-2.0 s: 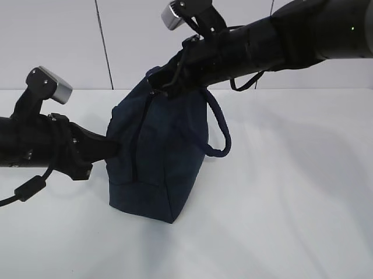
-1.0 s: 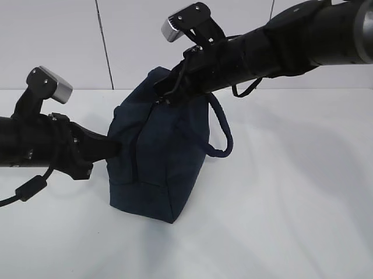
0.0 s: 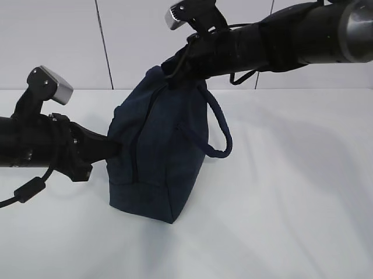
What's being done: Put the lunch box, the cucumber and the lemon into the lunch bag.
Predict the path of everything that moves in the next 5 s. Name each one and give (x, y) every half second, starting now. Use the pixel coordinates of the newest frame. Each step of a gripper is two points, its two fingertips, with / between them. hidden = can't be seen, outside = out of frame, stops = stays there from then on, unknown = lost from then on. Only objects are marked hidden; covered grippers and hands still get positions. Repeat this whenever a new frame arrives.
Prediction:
robot's left gripper: (120, 151)/(120, 151) (120, 151)/(120, 151) (120, 153)/(120, 153) (120, 154)/(120, 154) (119, 155)/(119, 155) (121, 161)/(121, 161) stops
robot's right gripper: (167, 68)/(167, 68) (183, 55)/(183, 55) (173, 60)/(174, 60) (179, 62)/(180, 62) (178, 75)/(178, 75) (182, 83)/(182, 83) (181, 91)/(181, 91) (180, 98)/(180, 98) (181, 105)/(181, 105) (183, 104)/(183, 104) (180, 103)/(188, 108)

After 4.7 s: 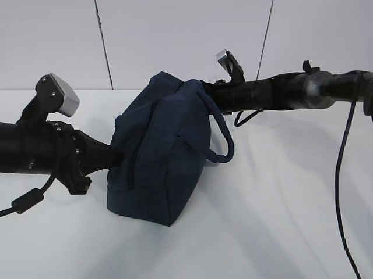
robot's left gripper: (122, 161)/(122, 161) (122, 160)/(122, 160) (121, 156)/(123, 158) (109, 133)/(124, 151) (87, 125)/(104, 143) (30, 154)/(50, 165) outside outside outside stops
robot's right gripper: (183, 104)/(183, 104) (185, 99)/(197, 107) (203, 72)/(211, 85) (203, 61)/(209, 74) (214, 62)/(226, 70) (245, 43)/(267, 46) (277, 53)/(304, 53) outside outside stops

